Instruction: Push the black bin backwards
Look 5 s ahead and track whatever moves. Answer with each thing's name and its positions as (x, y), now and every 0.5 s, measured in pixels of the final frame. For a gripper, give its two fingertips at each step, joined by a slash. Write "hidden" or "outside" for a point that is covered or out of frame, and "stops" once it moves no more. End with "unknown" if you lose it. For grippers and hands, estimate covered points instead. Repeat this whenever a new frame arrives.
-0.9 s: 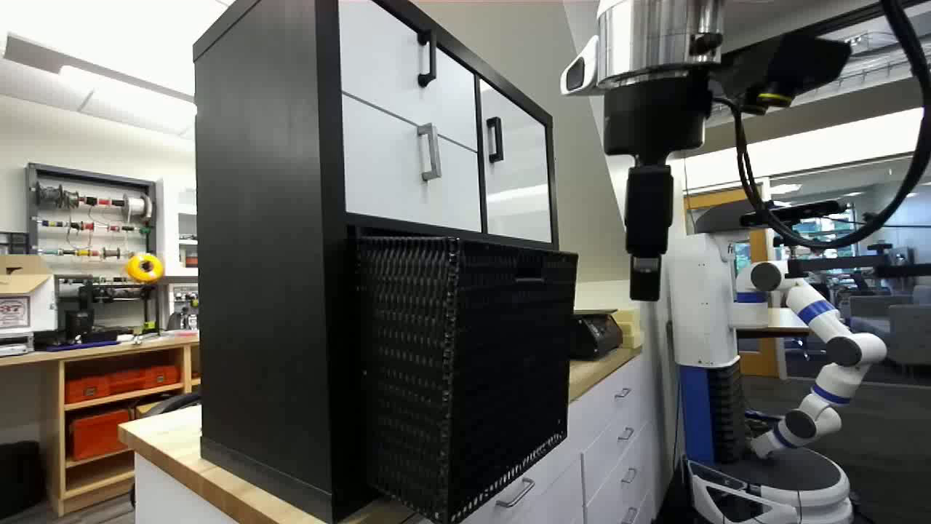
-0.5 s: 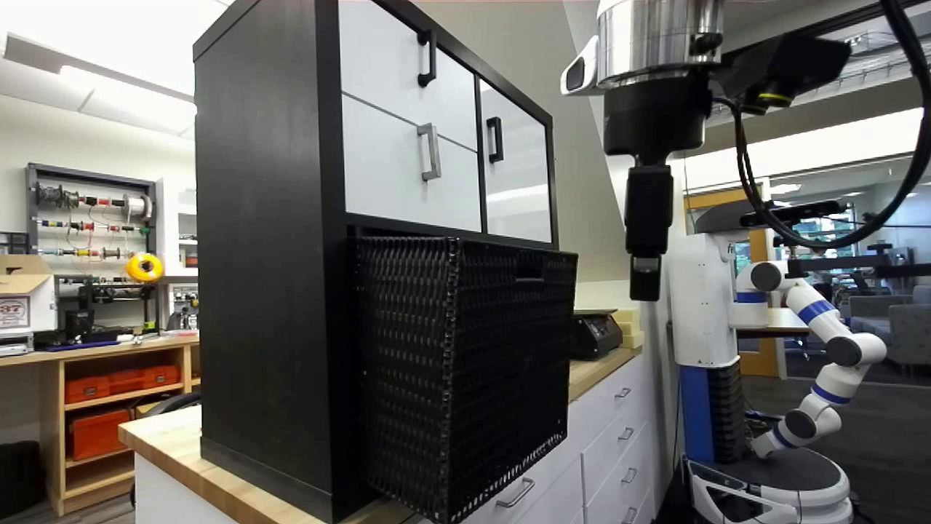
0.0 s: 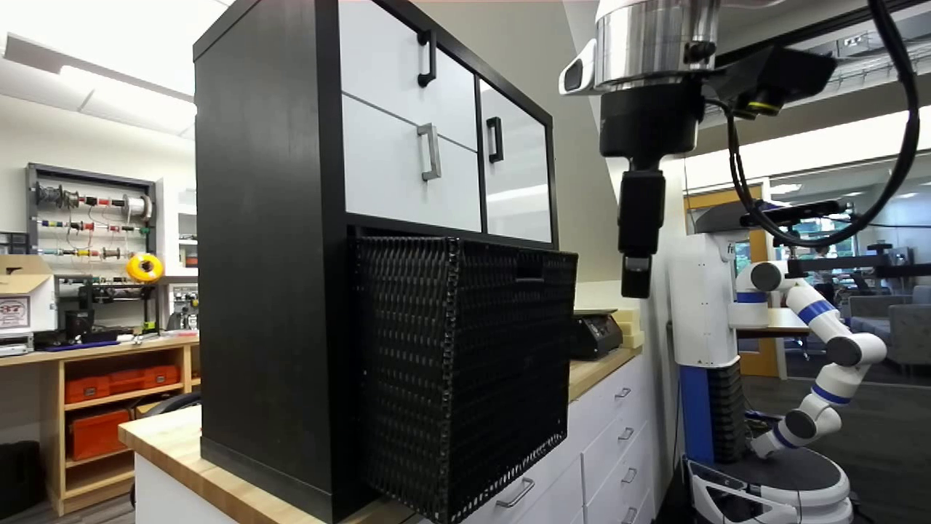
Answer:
black woven bin: (451, 364) (451, 364) (451, 364) (451, 364) (442, 359) (420, 355) (404, 353) stops
black robot gripper: (634, 297)/(642, 288) (598, 297)/(622, 282) (562, 297)/(602, 276) (530, 313)/(578, 298) (499, 321)/(544, 318) (463, 316)/(506, 316) (435, 316)/(480, 314) (427, 315)/(473, 311) (448, 310)/(499, 302) (469, 306)/(524, 293) (482, 303)/(540, 288)

